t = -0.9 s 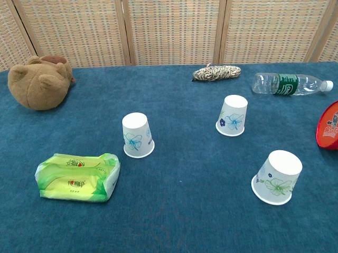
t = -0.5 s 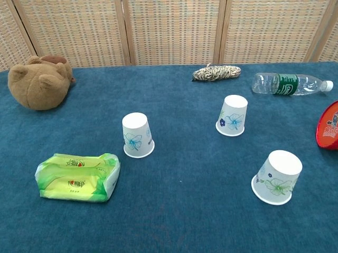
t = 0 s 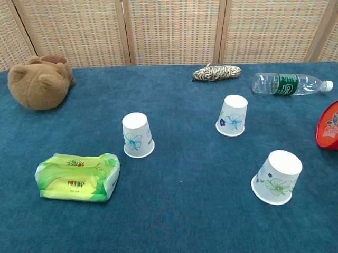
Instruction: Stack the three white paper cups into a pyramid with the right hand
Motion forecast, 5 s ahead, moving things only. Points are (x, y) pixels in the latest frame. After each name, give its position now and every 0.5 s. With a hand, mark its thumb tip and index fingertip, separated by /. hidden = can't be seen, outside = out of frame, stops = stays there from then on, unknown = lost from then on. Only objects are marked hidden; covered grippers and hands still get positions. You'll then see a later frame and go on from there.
white paper cup with blue flowers: (232, 116) (232, 116) (232, 116) (234, 115) (220, 105) (208, 138) (216, 163) (230, 175) (238, 179) stops
five-fingered robot hand: outside (266, 108)/(236, 61) (241, 121)/(219, 91) (237, 118)/(227, 102) (227, 109)/(211, 90) (218, 145)/(194, 125) (224, 171)/(200, 153) (239, 182)/(214, 166) (247, 185)/(208, 161) (240, 170)/(186, 128) (199, 129)/(155, 86)

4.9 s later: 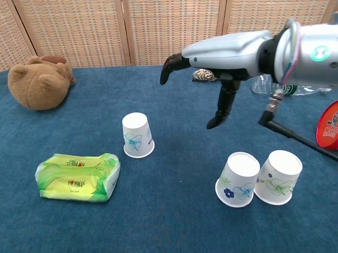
white paper cup with blue flowers: (138, 135) (138, 135) (138, 135) (138, 137) (145, 118) (215, 97) (272, 123) (290, 141) (286, 147) (282, 148) (278, 147)
five-fingered robot hand: (208, 128)/(162, 84) (164, 134)/(130, 96) (148, 140)/(120, 107) (146, 142)/(126, 115) (152, 122)/(136, 97) (227, 102)/(204, 76) (288, 130)/(261, 104) (308, 149)/(278, 124) (304, 154)/(275, 130) (300, 155)/(271, 131) (303, 160)/(246, 112)

